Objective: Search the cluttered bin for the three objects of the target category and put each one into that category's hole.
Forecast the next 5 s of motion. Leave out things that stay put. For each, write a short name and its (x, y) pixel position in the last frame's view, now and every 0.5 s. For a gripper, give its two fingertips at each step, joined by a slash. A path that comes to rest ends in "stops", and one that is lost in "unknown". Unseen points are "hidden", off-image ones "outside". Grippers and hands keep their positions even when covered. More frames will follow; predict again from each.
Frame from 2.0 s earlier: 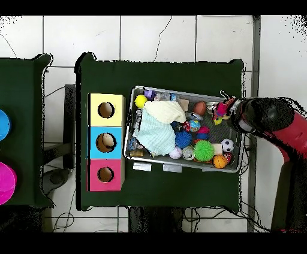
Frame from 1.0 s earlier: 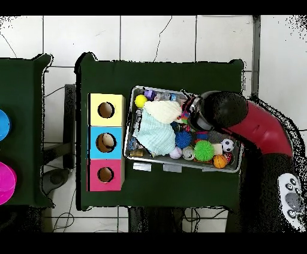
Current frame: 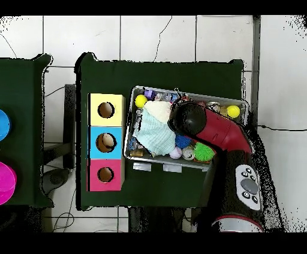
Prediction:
multicolored pom-pom toy: hidden (184, 109) (186, 111) (189, 109) (194, 105) (196, 106) (194, 106) (195, 106) (195, 106) (198, 108) (197, 109)
gripper: (187, 107)/(187, 108) (198, 112)/(199, 112) (200, 113)/(207, 120) (204, 112)/(211, 118) (216, 103)/(222, 110) (221, 102)/(227, 108) (213, 102)/(220, 108) (203, 97)/(211, 103) (204, 101)/(211, 107) (208, 110)/(215, 116) (207, 119)/(215, 124)

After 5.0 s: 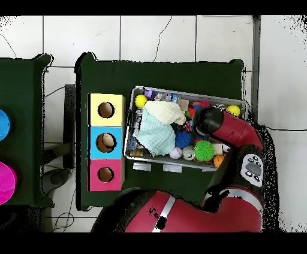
gripper: (207, 118)/(215, 124) (210, 123)/(217, 129) (212, 124)/(219, 129) (214, 117)/(221, 123) (213, 109)/(219, 115) (208, 103)/(214, 110) (206, 102)/(213, 108) (207, 102)/(214, 107) (213, 108)/(214, 108) (213, 105)/(213, 105) (219, 101)/(219, 101)

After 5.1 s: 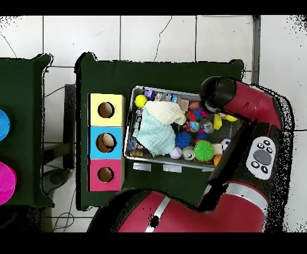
gripper: (224, 97)/(224, 97) (241, 83)/(241, 83) (237, 90)/(237, 90) (208, 99)/(208, 99) (180, 101)/(180, 101) (155, 107)/(155, 107) (139, 115)/(139, 115) (138, 129)/(138, 129) (132, 136)/(132, 136) (121, 141)/(121, 141) (115, 143)/(115, 143)

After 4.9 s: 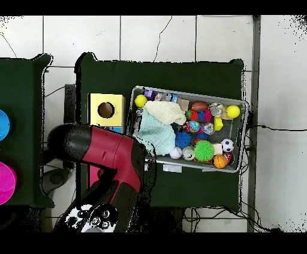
gripper: (116, 142)/(116, 142) (116, 148)/(116, 148) (117, 152)/(117, 152) (111, 158)/(111, 158) (103, 157)/(103, 157) (105, 156)/(105, 156) (109, 161)/(109, 161) (108, 162)/(108, 162) (108, 169)/(108, 169) (111, 175)/(111, 175) (113, 173)/(113, 173)

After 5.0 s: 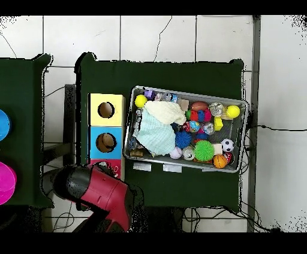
orange striped tiger toy: hidden hidden hidden hidden hidden hidden (115, 171) (118, 168) (137, 159) (143, 155) (142, 155)
gripper: (113, 173)/(113, 173) (111, 174)/(111, 174) (111, 174)/(111, 174) (111, 174)/(111, 174) (112, 174)/(112, 174) (114, 176)/(114, 176) (119, 174)/(119, 174) (121, 171)/(121, 171) (119, 166)/(121, 176) stops

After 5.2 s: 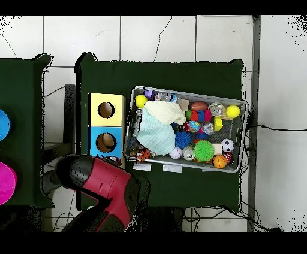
gripper: (123, 166)/(125, 177) (134, 159)/(135, 169) (141, 150)/(142, 160) (149, 141)/(150, 151) (149, 136)/(151, 146) (147, 137)/(148, 147) (147, 138)/(149, 147) (146, 138)/(147, 148) (141, 140)/(143, 149) (140, 142)/(142, 151) (141, 148)/(143, 157)

